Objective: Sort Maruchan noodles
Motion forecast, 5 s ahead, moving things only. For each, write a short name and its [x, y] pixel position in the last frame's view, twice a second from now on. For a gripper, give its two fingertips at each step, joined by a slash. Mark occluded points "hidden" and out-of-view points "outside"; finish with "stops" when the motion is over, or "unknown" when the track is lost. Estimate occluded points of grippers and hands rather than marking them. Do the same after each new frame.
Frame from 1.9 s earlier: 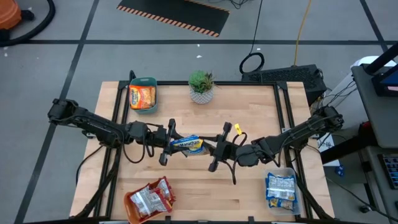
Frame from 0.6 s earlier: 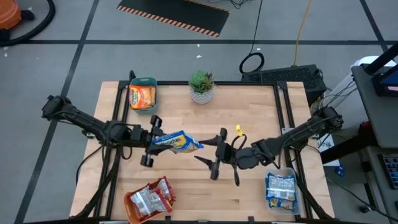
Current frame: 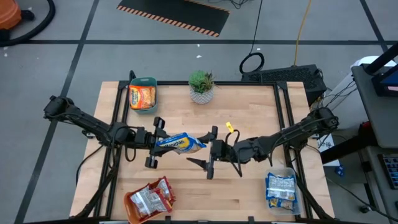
blue Maruchan noodle packet: [182, 143] [182, 145] [182, 146] [183, 147] [191, 150] [218, 166] [263, 192] [276, 196] [279, 195] [283, 196] [285, 200]
robot's left gripper: [178, 140]/[177, 148] [178, 144]/[177, 152] [179, 146]/[177, 154] [179, 144]/[175, 160] [168, 139]/[163, 154] stops
robot's right gripper: [186, 157]/[189, 141] [187, 155]/[189, 141] [186, 152]/[188, 143] [187, 150]/[189, 141] [193, 151]/[194, 143] [219, 169]/[220, 162] [266, 193]/[267, 187] [278, 197]/[279, 190] [282, 197]/[283, 190] [287, 196]/[288, 189] [285, 196]/[290, 187]

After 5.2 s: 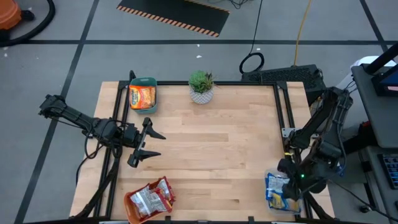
robot's left gripper: [166, 139]/[161, 155] [166, 139]/[160, 154] [164, 142]/[160, 157] [160, 151]/[154, 165] [158, 154]/[153, 167] [159, 152]/[154, 166] [159, 152]/[154, 165] [158, 155]/[153, 168] [145, 199]/[141, 207] [133, 216]/[131, 220] [121, 207]/[121, 211]
robot's right gripper: [284, 198]/[289, 189] [251, 176]/[255, 166] [209, 191]/[210, 182] [184, 197]/[184, 193] [175, 198]/[175, 196] [169, 200]/[169, 198] [168, 200]/[168, 198] [169, 205]/[168, 203] [180, 180]/[180, 178] [192, 172]/[192, 169] [196, 169]/[196, 166]

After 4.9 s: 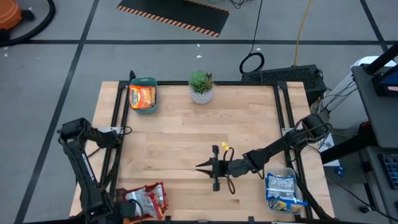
orange plastic basket: [142, 204] [142, 204] [142, 204] [136, 203] [132, 202] stops
red noodle packet: [142, 203] [142, 203] [142, 203] [137, 202] [133, 202] stops
red noodle packet: [155, 197] [155, 197] [155, 197] [150, 199] [146, 200] stops
robot's left gripper: [123, 216]/[123, 220] [117, 196]/[117, 200] [116, 191]/[116, 195] [120, 200]/[120, 203] [114, 185]/[114, 188] [143, 161]/[144, 165] [149, 144]/[150, 148] [158, 151]/[158, 155] [157, 147]/[157, 151] [161, 142]/[161, 142] [161, 134]/[161, 134]
robot's right gripper: [196, 169]/[196, 166] [196, 170]/[196, 167] [196, 170]/[196, 167] [197, 171]/[197, 169] [197, 171]/[197, 169] [193, 166]/[193, 164] [197, 143]/[197, 143] [200, 138]/[200, 138] [206, 134]/[206, 134] [209, 135]/[209, 135] [217, 134]/[217, 134]

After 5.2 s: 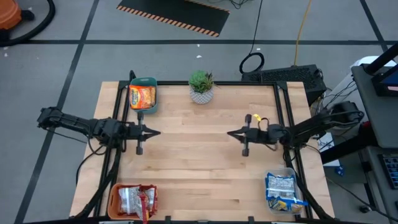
robot's left gripper: [161, 133]/[161, 134] [161, 135]/[161, 135] [159, 136]/[159, 137] [156, 136]/[156, 136] [155, 135]/[155, 135] [155, 135]/[155, 136] [155, 136]/[155, 136] [155, 138]/[155, 139] [155, 138]/[154, 138] [156, 134]/[156, 135] [156, 134]/[156, 134]
robot's right gripper: [226, 133]/[226, 133] [239, 132]/[239, 132] [241, 132]/[241, 132] [243, 133]/[243, 133] [245, 131]/[245, 131] [245, 137]/[245, 137] [250, 133]/[250, 133] stops

